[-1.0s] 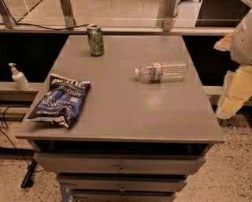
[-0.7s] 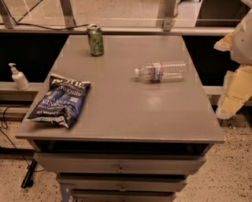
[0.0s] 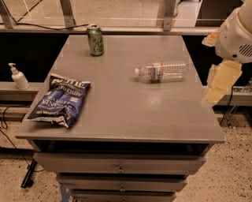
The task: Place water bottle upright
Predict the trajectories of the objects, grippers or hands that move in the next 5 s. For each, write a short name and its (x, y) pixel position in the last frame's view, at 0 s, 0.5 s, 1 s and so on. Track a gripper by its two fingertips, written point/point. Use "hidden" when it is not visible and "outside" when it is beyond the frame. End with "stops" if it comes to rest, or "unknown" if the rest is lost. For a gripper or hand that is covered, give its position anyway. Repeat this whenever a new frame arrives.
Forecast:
clear plastic water bottle: (162, 71) (162, 71) (162, 71) (162, 70) (163, 65) (164, 61) (169, 50) (169, 46) (166, 41) (164, 39) (164, 42)
robot gripper with yellow fingers: (206, 105)/(203, 42) (187, 95)/(184, 41) (173, 91)/(170, 43) (164, 86)/(162, 47) (162, 78)/(161, 50) (159, 70)/(160, 52) (160, 58)/(163, 45) (161, 53)/(164, 40) (158, 48)/(162, 36) (157, 46)/(161, 34) (157, 50)/(161, 37)

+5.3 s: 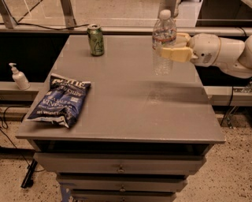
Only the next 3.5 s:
clear plastic water bottle: (164, 43) (162, 50) (162, 57) (161, 63) stops
robot gripper with yellow fingers: (157, 52)/(161, 39) (156, 58)/(160, 46) (155, 65)/(159, 53) (155, 70)/(159, 59) (155, 72)/(159, 61) (155, 74)/(160, 59) (165, 78)/(169, 49) (184, 77)/(188, 31)

